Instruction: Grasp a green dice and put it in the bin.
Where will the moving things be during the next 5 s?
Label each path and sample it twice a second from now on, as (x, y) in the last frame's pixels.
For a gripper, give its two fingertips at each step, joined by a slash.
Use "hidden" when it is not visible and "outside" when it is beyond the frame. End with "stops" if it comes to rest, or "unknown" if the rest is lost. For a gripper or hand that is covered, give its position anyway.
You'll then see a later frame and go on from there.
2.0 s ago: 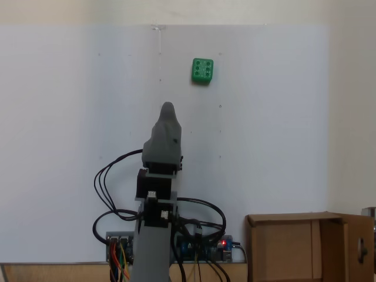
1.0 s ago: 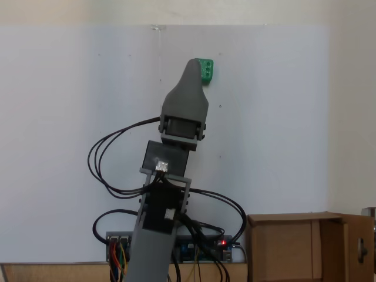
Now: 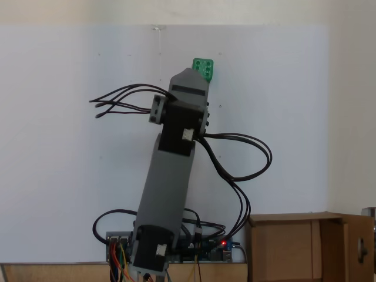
grey robot gripper: (186, 93)/(189, 70) (201, 76)/(208, 49) (199, 71)/(205, 38) (201, 70)/(209, 33) (203, 73)/(212, 35) (200, 85)/(208, 47) (199, 86)/(206, 48) (199, 84)/(207, 50) (200, 83)/(206, 52) (200, 81)/(205, 57) (200, 81)/(205, 60)

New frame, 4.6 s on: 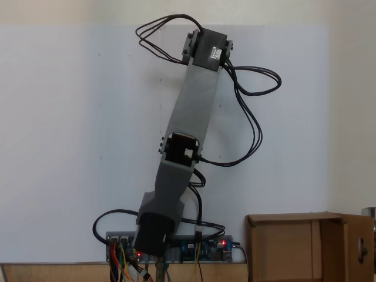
green dice: hidden hidden hidden hidden hidden (322, 222) (314, 246) (288, 244) hidden (274, 238) (274, 238)
grey robot gripper: (200, 81)/(205, 58) (200, 81)/(204, 61) (200, 81)/(204, 61) (241, 131)/(251, 117) (281, 180)/(298, 173) (311, 224)/(335, 222) (303, 247)/(329, 245) (300, 249)/(329, 247) (312, 200)/(338, 191) (260, 94)/(273, 78) (208, 43)/(212, 30)

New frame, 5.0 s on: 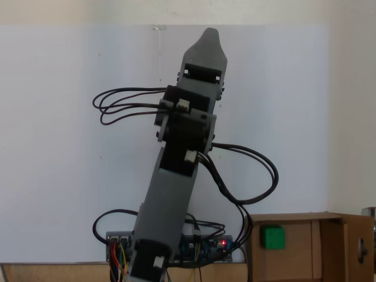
grey robot gripper: (208, 43)/(212, 30) (186, 35)/(188, 25) (162, 23)/(159, 12) (165, 19)/(148, 11) (167, 57)/(147, 59) (168, 82)/(151, 79) (168, 97)/(153, 91) (163, 97)/(146, 104) (157, 96)/(145, 111) (156, 96)/(147, 111) (162, 99)/(156, 112)

